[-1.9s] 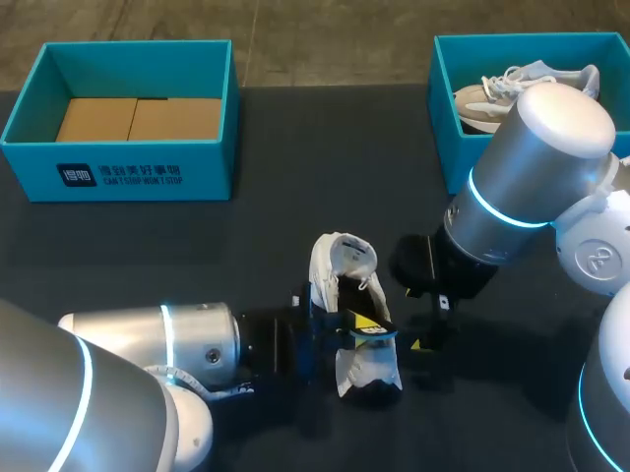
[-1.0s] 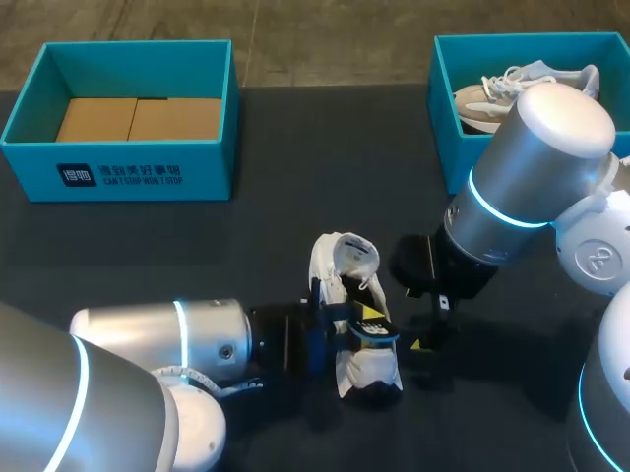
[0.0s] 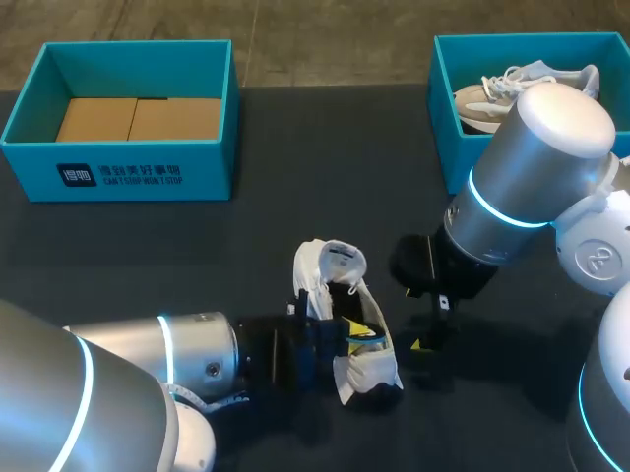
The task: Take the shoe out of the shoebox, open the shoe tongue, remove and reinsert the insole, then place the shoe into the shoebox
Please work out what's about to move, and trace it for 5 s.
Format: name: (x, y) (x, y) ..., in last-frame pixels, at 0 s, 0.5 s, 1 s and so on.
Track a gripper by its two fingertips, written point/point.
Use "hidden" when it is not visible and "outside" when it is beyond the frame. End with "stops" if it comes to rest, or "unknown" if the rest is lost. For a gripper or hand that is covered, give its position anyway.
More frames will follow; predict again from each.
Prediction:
robot's left gripper: (367, 333)/(366, 336) (373, 326)/(372, 336) (372, 333)/(372, 340) (364, 333)/(363, 336) (375, 324)/(373, 343) (366, 325)/(362, 349) (341, 321)/(336, 345) (329, 313)/(324, 324) (326, 319)/(325, 320) (332, 320)/(331, 321) (342, 317)/(341, 317)
robot's right gripper: (419, 347)/(414, 300) (419, 347)/(414, 300) (419, 347)/(414, 300) (419, 347)/(414, 300) (419, 347)/(414, 300) (419, 347)/(414, 300) (419, 347)/(414, 300) (422, 345)/(415, 297) (453, 328)/(441, 280) (462, 327)/(450, 279) (490, 322)/(473, 275)

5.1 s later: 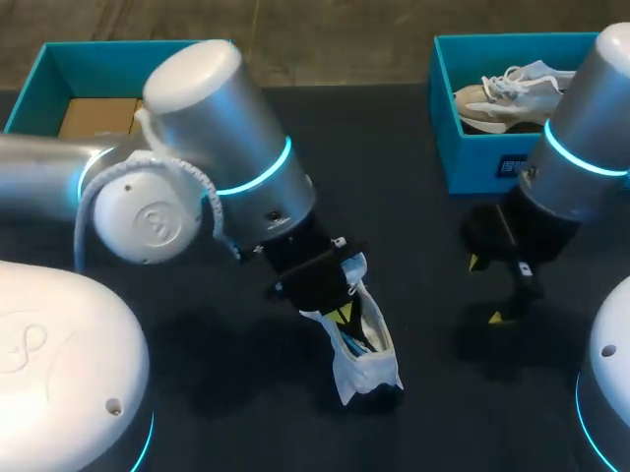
robot's left gripper: (344, 318)/(343, 318) (338, 323)/(337, 323) (340, 319)/(339, 319) (347, 329)/(346, 329) (354, 337)/(353, 337) (356, 342)/(355, 342) (350, 340)/(349, 340) (348, 346)/(347, 346) (351, 356)/(350, 356) (359, 360)/(358, 360) (362, 352)/(361, 352)
robot's right gripper: (496, 321)/(478, 274) (513, 317)/(497, 270) (515, 316)/(499, 269) (540, 313)/(523, 267) stops

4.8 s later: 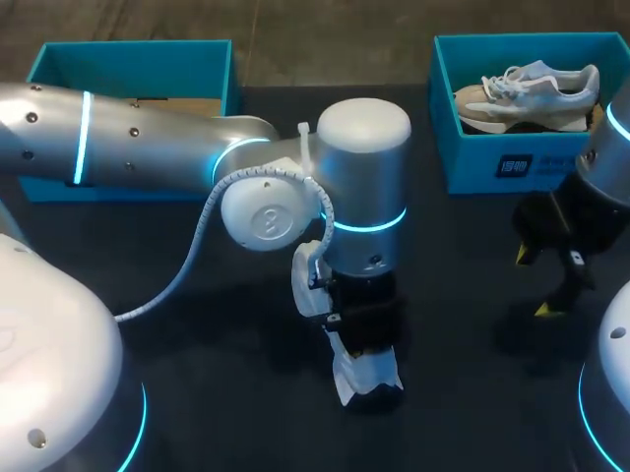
robot's left gripper: (359, 360)/(358, 360) (354, 346)/(353, 346) (358, 353)/(357, 353) (366, 352)/(365, 352) (366, 363)/(365, 363) (364, 360)/(364, 360) (365, 356)/(365, 356) (364, 361)/(363, 361) (362, 354)/(361, 354) (364, 346)/(363, 346) (347, 344)/(346, 344)

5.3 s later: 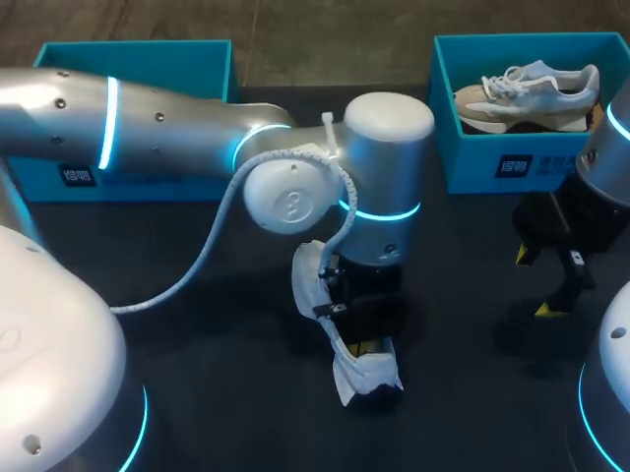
robot's left gripper: (354, 352)/(353, 352) (362, 339)/(361, 339) (350, 315)/(349, 315) (363, 311)/(344, 317) (372, 301)/(322, 318) (367, 278)/(317, 296) (355, 250)/(305, 271) (339, 222)/(301, 237) (345, 257)/(324, 264) (345, 279)/(332, 284) (351, 295)/(336, 301)

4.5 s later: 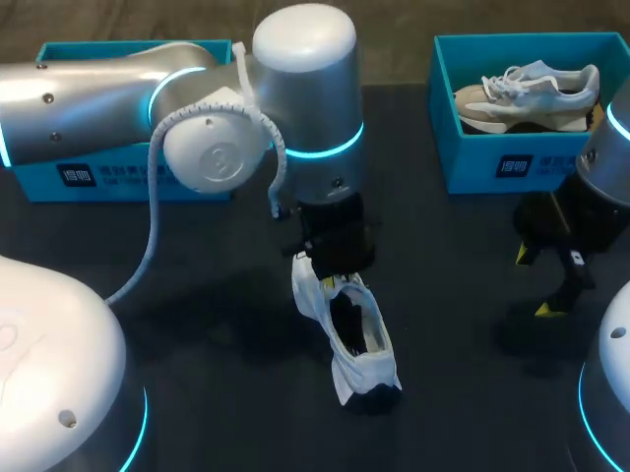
robot's left gripper: (345, 279)/(332, 284) (351, 295)/(336, 301) (350, 290)/(336, 296) (354, 302)/(340, 307) (351, 291)/(318, 306) (353, 280)/(300, 308) (360, 301)/(322, 338) (361, 299)/(351, 340) (359, 330)/(379, 374) (365, 339)/(391, 383) (370, 356)/(396, 402)

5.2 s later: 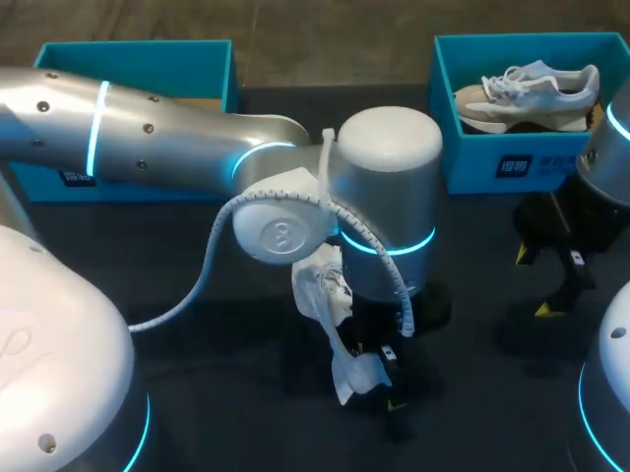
white sneaker: (346, 321) (346, 321) (346, 321) (340, 281) (333, 242) (325, 204) (302, 167) (249, 122) (195, 78) (153, 52) (113, 30)
robot's left gripper: (370, 359)/(395, 405) (370, 365)/(393, 407) (371, 379)/(383, 401) (375, 379)/(380, 388) (364, 328)/(367, 336) (337, 261)/(339, 269) (329, 243)/(331, 251) (285, 176)/(286, 184) (196, 120)/(195, 128) (118, 78)/(117, 84) (107, 71)/(106, 77)

